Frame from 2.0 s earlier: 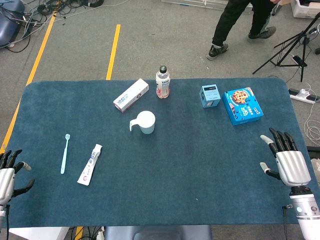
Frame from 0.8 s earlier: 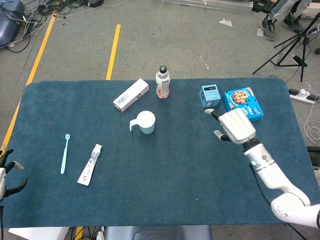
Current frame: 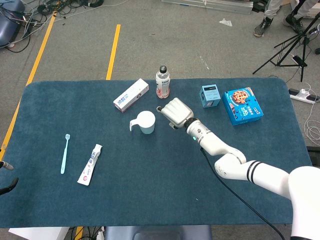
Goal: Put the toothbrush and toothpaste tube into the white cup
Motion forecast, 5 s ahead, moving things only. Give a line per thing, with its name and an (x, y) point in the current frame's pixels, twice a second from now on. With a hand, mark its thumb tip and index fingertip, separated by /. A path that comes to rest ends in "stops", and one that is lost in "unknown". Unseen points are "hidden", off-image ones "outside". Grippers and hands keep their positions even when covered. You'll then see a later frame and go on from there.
white cup with handle: (145, 122) (145, 122) (145, 122) (145, 122) (144, 123) (142, 127) (139, 134) (135, 142) (137, 145) stops
left robot hand: (18, 178)/(13, 169) (17, 178)/(11, 169) (14, 178)/(10, 169) (15, 178)/(10, 170) (16, 179)/(11, 170) (16, 179)/(11, 170) (17, 180)/(12, 171) (18, 180)/(13, 171) (19, 181)/(14, 172) (20, 181)/(15, 172) (25, 182)/(20, 173)
right robot hand: (170, 124)/(158, 109) (159, 127)/(147, 115) (154, 127)/(143, 116) (153, 127)/(146, 120) (151, 129)/(145, 122) (150, 132)/(142, 125) (147, 140)/(139, 131) (145, 148)/(136, 140) (146, 151)/(138, 143) (147, 151)/(132, 142) (155, 150)/(134, 137)

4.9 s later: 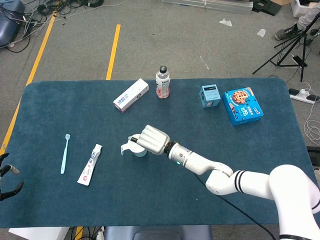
left robot hand: (23, 182)/(18, 173) (33, 181)/(29, 172) (45, 178)/(41, 155) (57, 171)/(53, 143) (65, 166)/(63, 136) (69, 167)/(67, 137) (70, 168)/(68, 139) (70, 169)/(67, 140) (65, 168)/(61, 139) (63, 167)/(60, 137) (66, 169)/(63, 139)
right robot hand: (150, 150)/(129, 138) (174, 149)/(154, 131) (212, 157)/(197, 136) (233, 160)/(222, 137) (246, 161)/(238, 137) (246, 160)/(238, 136) (245, 160)/(236, 136) stops

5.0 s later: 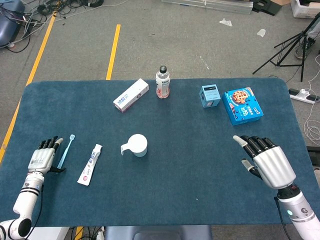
left robot hand: (66, 169)/(63, 139) (63, 169)/(59, 140) (55, 165)/(50, 136) (55, 159)/(49, 130) (59, 154)/(53, 133) (67, 154)/(62, 143) (70, 156)/(65, 146) (69, 156)/(64, 147) (69, 155)/(64, 148) (68, 153)/(64, 149) (67, 152)/(63, 149)

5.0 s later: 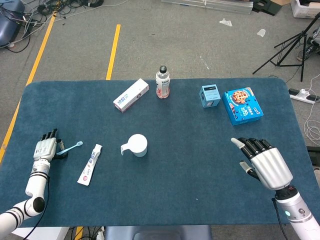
light blue toothbrush: (64, 151) (65, 151) (63, 151) (60, 148) (68, 139) (86, 132) (109, 126) (124, 123) (133, 124) (138, 129) (138, 130)
left robot hand: (67, 152)/(63, 149) (67, 152)/(63, 149) (66, 153)/(62, 150) (63, 150)/(59, 147) (72, 141)/(68, 138) (89, 133)/(86, 130) (111, 127)/(109, 124) (126, 124)/(124, 122) (135, 125)/(133, 123) (140, 130)/(138, 128) (138, 131)/(139, 128)
right robot hand: (241, 161)/(231, 139) (241, 161)/(231, 139) (241, 161)/(231, 139) (240, 163)/(230, 140) (241, 163)/(233, 140) (245, 163)/(237, 139) (251, 163)/(244, 139) (258, 163)/(252, 139) (264, 163)/(258, 139) stops

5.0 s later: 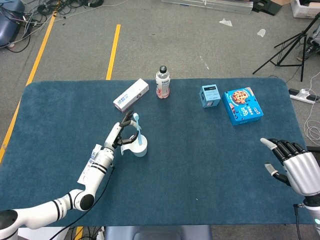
light blue toothbrush: (138, 130) (137, 148) (139, 151) stops
left robot hand: (138, 131)/(139, 128) (131, 133)/(137, 126) (115, 135)/(121, 122) (95, 150)/(91, 125) (100, 164)/(94, 135) (101, 170)/(97, 141) (93, 168)/(88, 140) (84, 164)/(80, 137) (90, 168)/(90, 144) (93, 170)/(95, 152) (93, 169)/(95, 155)
right robot hand: (266, 164)/(261, 139) (263, 164)/(258, 140) (260, 164)/(254, 140) (257, 164)/(251, 140) (258, 164)/(251, 140) (257, 164)/(251, 140) (256, 165)/(248, 141) (254, 165)/(246, 141) stops

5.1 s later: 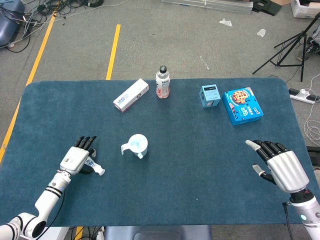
white toothpaste tube: (89, 161) (91, 160) (91, 160) (81, 152) (77, 138) (101, 128) (126, 131) (131, 134) (133, 136) (133, 138) (135, 140)
left robot hand: (93, 169)/(94, 156) (95, 164)/(95, 157) (94, 163)/(94, 156) (84, 154)/(82, 148) (77, 139)/(73, 131) (99, 130)/(97, 120) (125, 132)/(123, 121) (130, 134)/(129, 122) (132, 136)/(131, 125) (132, 138)/(131, 128) (134, 141)/(134, 130)
right robot hand: (253, 165)/(246, 142) (254, 165)/(247, 141) (255, 165)/(248, 141) (253, 166)/(246, 142) (251, 166)/(243, 142) (253, 166)/(246, 142) (255, 166)/(248, 142) (259, 166)/(252, 142) (260, 166)/(254, 142) stops

